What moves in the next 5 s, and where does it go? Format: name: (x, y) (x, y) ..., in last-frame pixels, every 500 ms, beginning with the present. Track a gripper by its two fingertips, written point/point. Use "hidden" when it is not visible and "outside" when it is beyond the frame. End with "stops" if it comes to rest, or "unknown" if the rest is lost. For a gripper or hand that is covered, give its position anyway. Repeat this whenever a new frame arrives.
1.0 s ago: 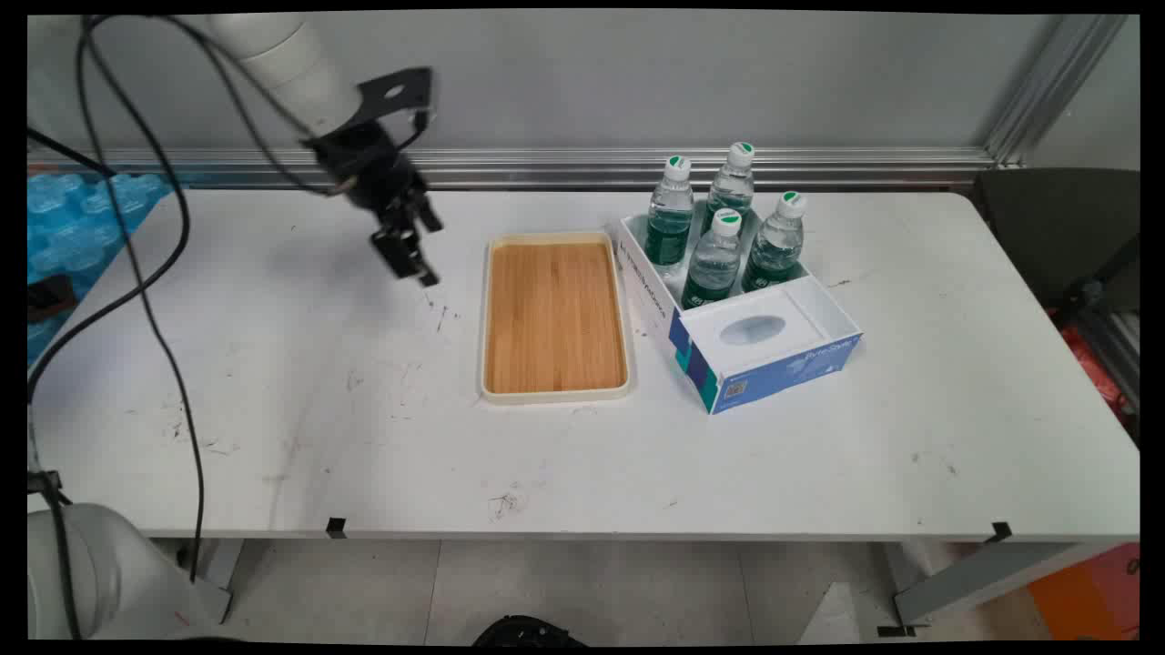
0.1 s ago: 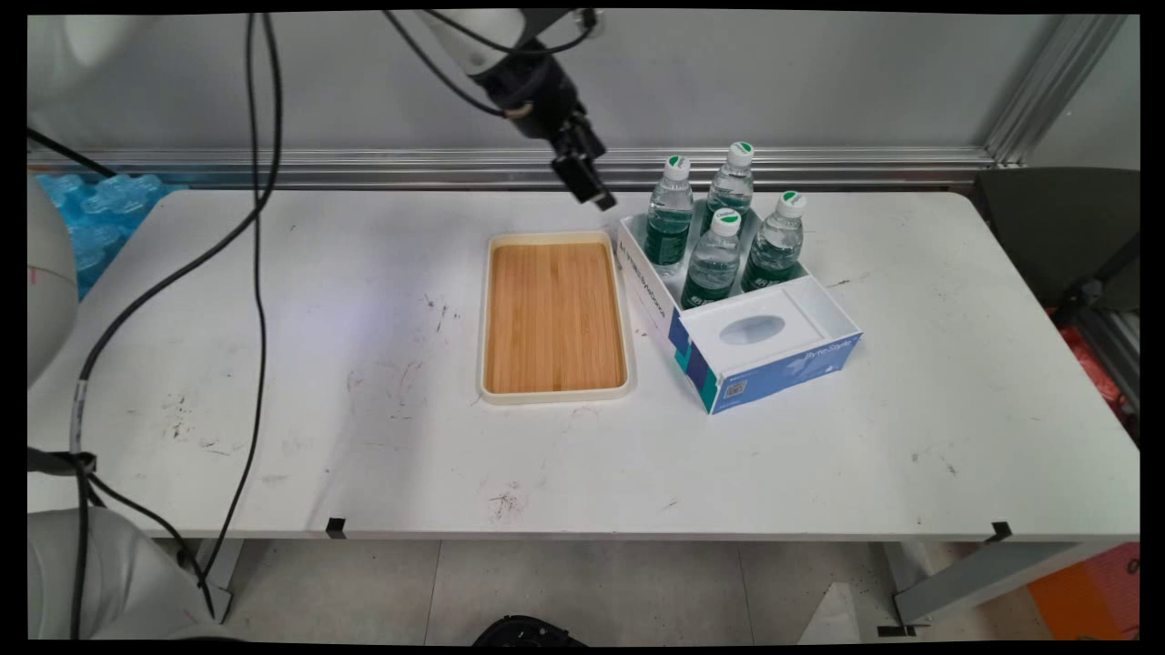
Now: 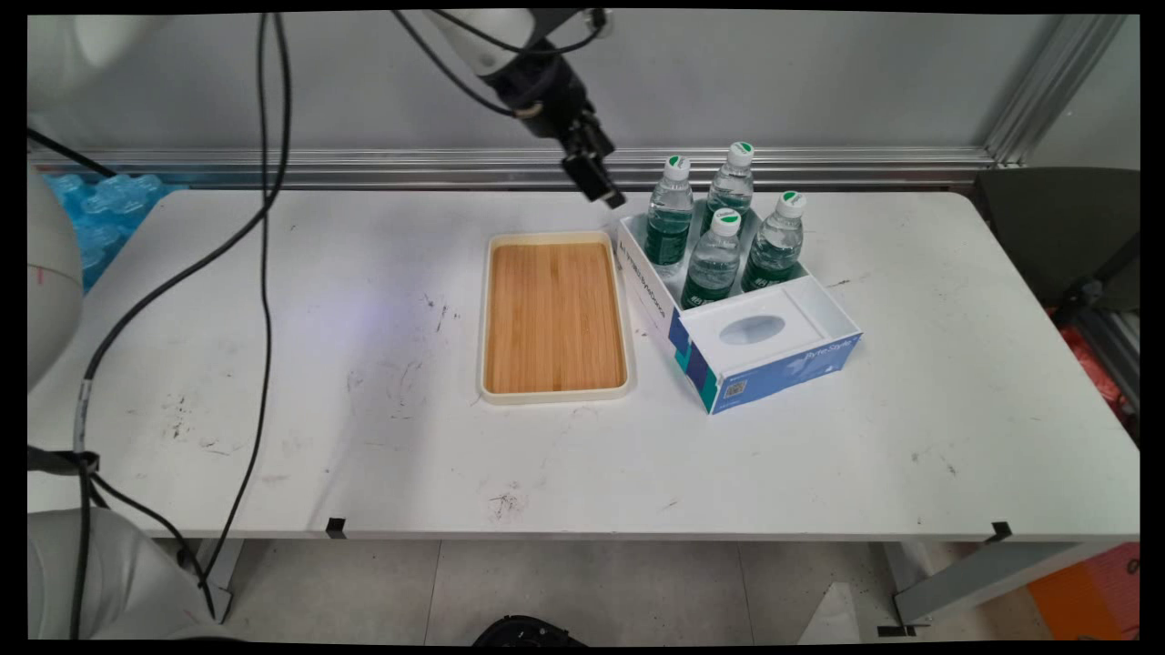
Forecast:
clear water bottle with green label: (670, 217) (670, 217) (670, 217) (670, 210) (670, 203) (647, 199) (608, 198) (570, 197) (569, 205) (576, 216) (581, 222)
black robot gripper: (619, 202)/(610, 151) (662, 201)/(651, 150) (681, 213)/(668, 166) (684, 208)/(673, 169) (687, 204)/(677, 172) (665, 201)/(656, 172) (626, 200)/(618, 171) (587, 199)/(579, 169) (584, 207)/(577, 178) (591, 219)/(584, 188) (595, 226)/(588, 195)

